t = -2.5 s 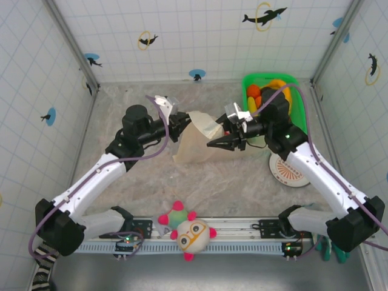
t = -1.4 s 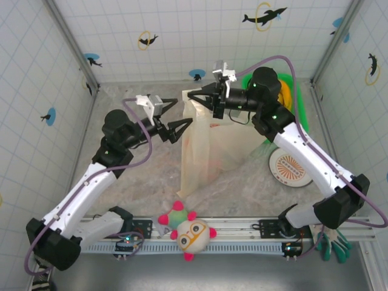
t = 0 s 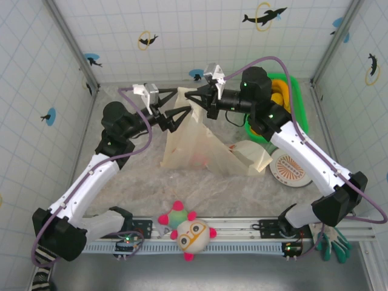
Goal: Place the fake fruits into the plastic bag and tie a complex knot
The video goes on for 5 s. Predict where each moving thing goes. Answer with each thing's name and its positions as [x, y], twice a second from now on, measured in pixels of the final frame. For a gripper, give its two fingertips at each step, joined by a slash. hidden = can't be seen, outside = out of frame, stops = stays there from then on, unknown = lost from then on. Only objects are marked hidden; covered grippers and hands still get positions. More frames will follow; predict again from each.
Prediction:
robot's left gripper: [178, 91]/[190, 108] [190, 91]/[198, 110] [201, 110]/[203, 117] [202, 116]/[202, 116] [203, 123]/[203, 124] [203, 125]/[203, 126] [203, 124]/[203, 127] [200, 129]/[202, 135] [192, 127]/[195, 138] [190, 92]/[196, 111] [202, 115]/[203, 120]
robot's right gripper: [186, 95]/[186, 94] [186, 94]/[186, 94] [186, 90]/[186, 90] [200, 95]/[206, 84] [211, 113]/[214, 89] [190, 109]/[191, 97] [191, 95]/[191, 95] [193, 91]/[193, 90] [193, 88]/[193, 88] [188, 93]/[188, 93] [190, 84]/[190, 84]

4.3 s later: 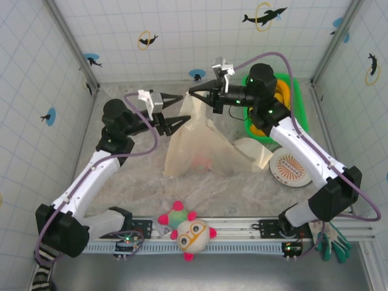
translucent beige plastic bag: [207, 144] [207, 143] [206, 142] [206, 140] [204, 140] [202, 139] [205, 138] [207, 136] [204, 131] [208, 134] [214, 139]
robot's left gripper: [183, 99]/[190, 117] [203, 105]/[205, 118] [203, 119]/[203, 119] [200, 117]/[200, 117] [197, 114]/[197, 115] [197, 115]/[197, 115] [196, 114]/[196, 114] [185, 112]/[185, 112] [187, 116]/[187, 116] stops
robot's right gripper: [190, 91]/[190, 91] [188, 90]/[188, 90] [193, 83]/[196, 77] [254, 105]/[274, 93] [249, 144]/[261, 140] [237, 159]/[242, 151] [231, 138]/[232, 136] [233, 87]/[233, 87] [234, 102]/[235, 101] [238, 91]/[238, 90] [252, 99]/[261, 96]

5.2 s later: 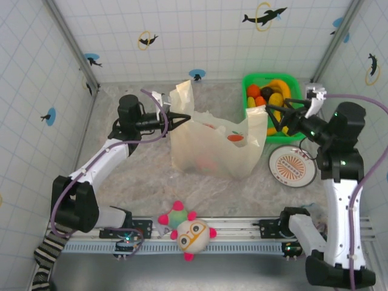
translucent beige plastic bag: [215, 141] [216, 143] [214, 144] [213, 145] [213, 145] [214, 146] [214, 146] [216, 145] [214, 146] [211, 149] [209, 150]
robot's left gripper: [190, 117]/[190, 118] [192, 120]/[192, 120] [194, 122]/[194, 123] [194, 123]/[194, 123] [185, 108]/[190, 122] [197, 109]/[198, 112] [200, 119]/[201, 121] [200, 121]/[201, 121] [203, 125]/[203, 125] stops
robot's right gripper: [267, 107]/[283, 101] [228, 115]/[242, 92] [192, 109]/[199, 89] [183, 98]/[183, 97] [185, 95]/[186, 95] [185, 94]/[185, 93] [190, 92]/[190, 91] [196, 87]/[201, 81] [219, 84]/[238, 83] [204, 79]/[224, 91] [198, 90]/[216, 100]

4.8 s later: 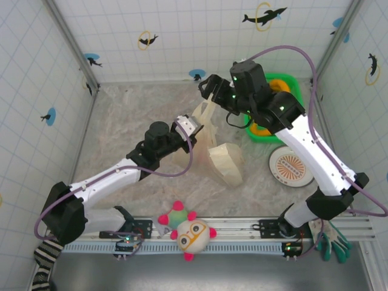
robot's left gripper: [202, 126]/[203, 126] [202, 126]/[202, 126] [203, 126]/[203, 126] [203, 130]/[203, 131] [195, 123]/[203, 136] [192, 103]/[199, 125] [205, 110]/[207, 124] [210, 118]/[210, 121] [207, 120]/[207, 120] [204, 116]/[204, 116] [199, 115]/[199, 115]
robot's right gripper: [202, 86]/[222, 98] [199, 96]/[215, 104] [207, 99]/[211, 100] [213, 104]/[213, 104] [206, 104]/[206, 103] [206, 108]/[206, 107] [205, 108]/[205, 108] [204, 106]/[204, 105] [237, 102]/[248, 84] [256, 139]/[271, 117] [246, 149]/[256, 128]

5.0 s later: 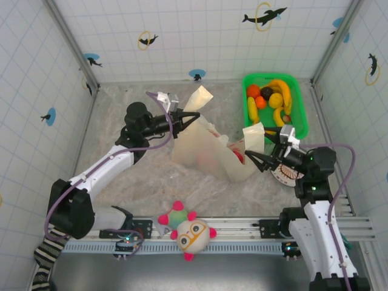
robot's left gripper: [199, 115]/[199, 115] [199, 115]/[199, 115] [197, 123]/[197, 123] [196, 133]/[196, 133] [206, 132]/[206, 133] [207, 131]/[207, 131] [208, 132]/[208, 132] [208, 132]/[208, 133] [207, 132]/[207, 132] [204, 128]/[204, 129] [194, 127]/[194, 127]
robot's right gripper: [246, 150]/[257, 129] [236, 146]/[244, 125] [238, 129]/[238, 129] [224, 112]/[224, 112] [221, 119]/[224, 113] [237, 137]/[246, 120] [229, 131]/[234, 112] [222, 133]/[222, 112] [217, 130]/[217, 120] [217, 119]/[217, 118] [222, 116]/[222, 115]

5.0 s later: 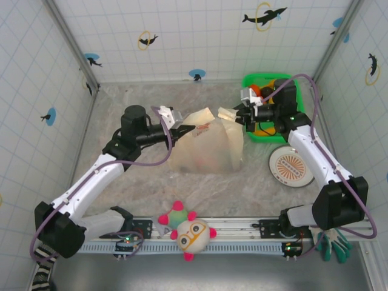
translucent beige plastic bag: [208, 144] [211, 143] [214, 142] [213, 142] [214, 145] stops
robot's left gripper: [194, 127]/[194, 127] [192, 139]/[192, 139] [193, 128]/[193, 128] [201, 124]/[201, 125] [216, 132]/[216, 132] [220, 130]/[221, 131] [223, 128]/[223, 128] [227, 129]/[227, 129] stops
robot's right gripper: [223, 115]/[223, 115] [238, 106]/[238, 105] [234, 108]/[234, 108] [229, 110]/[229, 110] [229, 109]/[229, 109] [229, 108]/[229, 105] [231, 114]/[237, 96] [247, 124]/[256, 104] [239, 127]/[248, 107] [235, 127]/[242, 109] [236, 123]/[240, 115]

